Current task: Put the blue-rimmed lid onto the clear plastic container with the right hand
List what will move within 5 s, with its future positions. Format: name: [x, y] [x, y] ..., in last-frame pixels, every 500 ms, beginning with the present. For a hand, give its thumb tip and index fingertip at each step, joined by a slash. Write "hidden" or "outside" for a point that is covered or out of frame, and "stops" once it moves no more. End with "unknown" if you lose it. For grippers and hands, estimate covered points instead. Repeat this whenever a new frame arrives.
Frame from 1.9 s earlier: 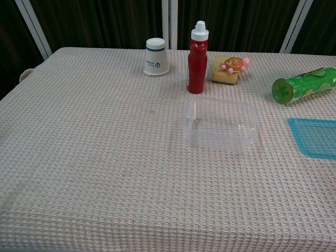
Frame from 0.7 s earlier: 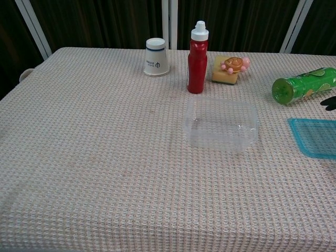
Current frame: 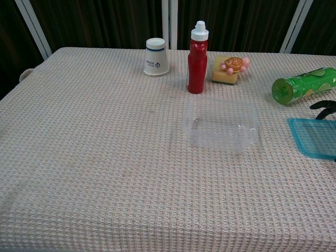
blue-rimmed lid: [329, 139] [323, 132] [314, 121] [289, 111] [269, 103] [261, 97] [222, 102] [198, 111] [198, 114] stops
clear plastic container: [221, 125] [221, 125] [221, 125] [214, 123] [202, 122] [200, 122] stops
right robot hand: [334, 160]/[316, 119] [327, 152]/[312, 112] [321, 141]/[303, 101] [297, 130]/[278, 92] [274, 121]/[258, 85] [270, 118]/[249, 76] [230, 123]/[211, 81] [202, 130]/[190, 91] [202, 133]/[191, 95] [202, 133]/[191, 96] [200, 135]/[189, 96]

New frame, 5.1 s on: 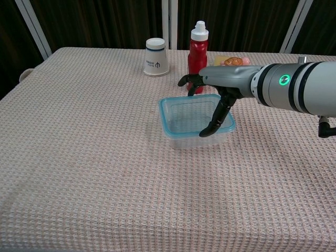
right robot hand: [200, 135]/[189, 97] [200, 137]/[187, 97] [194, 133]/[177, 91] [180, 135]/[170, 102] [177, 140]/[166, 108] [182, 146]/[169, 110] [192, 157]/[174, 118] [204, 177]/[181, 134] [209, 168]/[187, 126] [226, 140]/[213, 104] [222, 137]/[210, 104]

